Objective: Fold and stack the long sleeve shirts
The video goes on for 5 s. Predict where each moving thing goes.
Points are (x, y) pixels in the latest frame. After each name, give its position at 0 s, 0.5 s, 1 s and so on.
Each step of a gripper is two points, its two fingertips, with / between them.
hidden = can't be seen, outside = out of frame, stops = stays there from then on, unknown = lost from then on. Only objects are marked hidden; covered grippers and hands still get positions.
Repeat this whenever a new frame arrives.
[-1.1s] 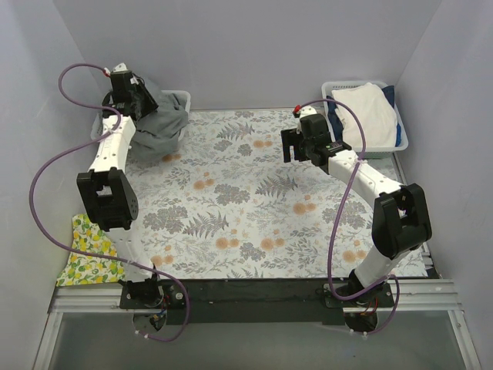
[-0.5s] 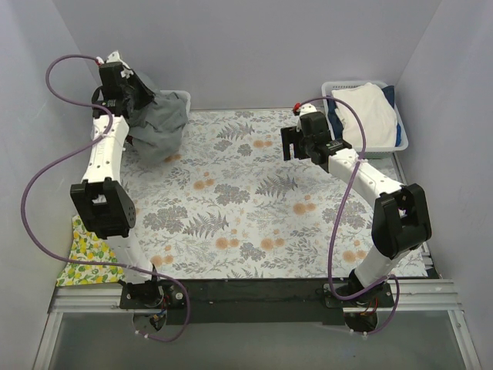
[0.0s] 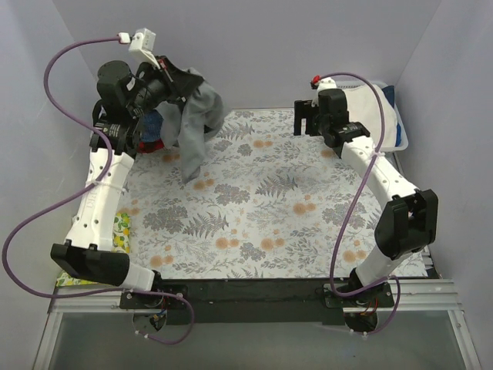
grey long sleeve shirt: (193, 119) (194, 147) (195, 170) (192, 172) (191, 173) (191, 173) (198, 173) (218, 163) (246, 159) (277, 161) (270, 174)
blue checked shirt: (146, 123) (144, 118) (142, 113) (142, 113) (142, 113) (142, 113) (142, 112) (154, 122) stops
red and black plaid shirt: (149, 139) (149, 138) (149, 137) (149, 137) (149, 137) (153, 134) (167, 127) (172, 130) (177, 130) (182, 129) (185, 129)
robot's left gripper: (200, 76)/(201, 76) (218, 158)/(220, 158) (178, 175)/(201, 168) (147, 154)/(171, 139) (143, 152)/(166, 135) (141, 152)/(164, 136) (141, 151)/(164, 134) (136, 133)/(158, 116) (144, 131)/(165, 114) (163, 141)/(183, 126) (177, 139)/(188, 130)
robot's right gripper: (296, 125)/(320, 122) (318, 113)/(343, 114) (259, 152)/(279, 144) (211, 148)/(226, 134) (197, 168)/(209, 158) (204, 180)/(217, 171) (228, 183)/(228, 183) (244, 141)/(244, 141) (284, 91)/(284, 91) (308, 96)/(308, 96) (298, 117)/(298, 117)

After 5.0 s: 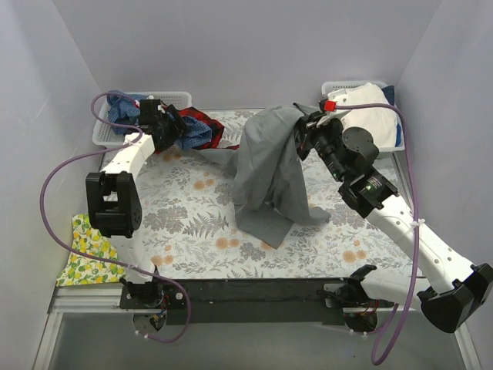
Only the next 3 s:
grey long sleeve shirt: (270, 174) (274, 180) (307, 184) (342, 195) (327, 199) (322, 201) (322, 201)
blue checked shirt: (158, 123) (153, 104) (134, 103) (133, 102) (134, 105) (130, 114) (129, 116)
red and black plaid shirt: (185, 129) (183, 129) (172, 124) stops
robot's left gripper: (176, 141)/(190, 130) (171, 105)/(173, 103) (121, 100)/(123, 99) (117, 107)/(130, 96) (119, 99)/(141, 83) (201, 114)/(225, 104) (212, 142)/(234, 131)
robot's right gripper: (298, 114)/(298, 114) (319, 135)/(319, 135) (372, 150)/(372, 150) (402, 152)/(402, 152) (360, 153)/(360, 153) (343, 156)/(343, 156) (339, 156)/(339, 156)

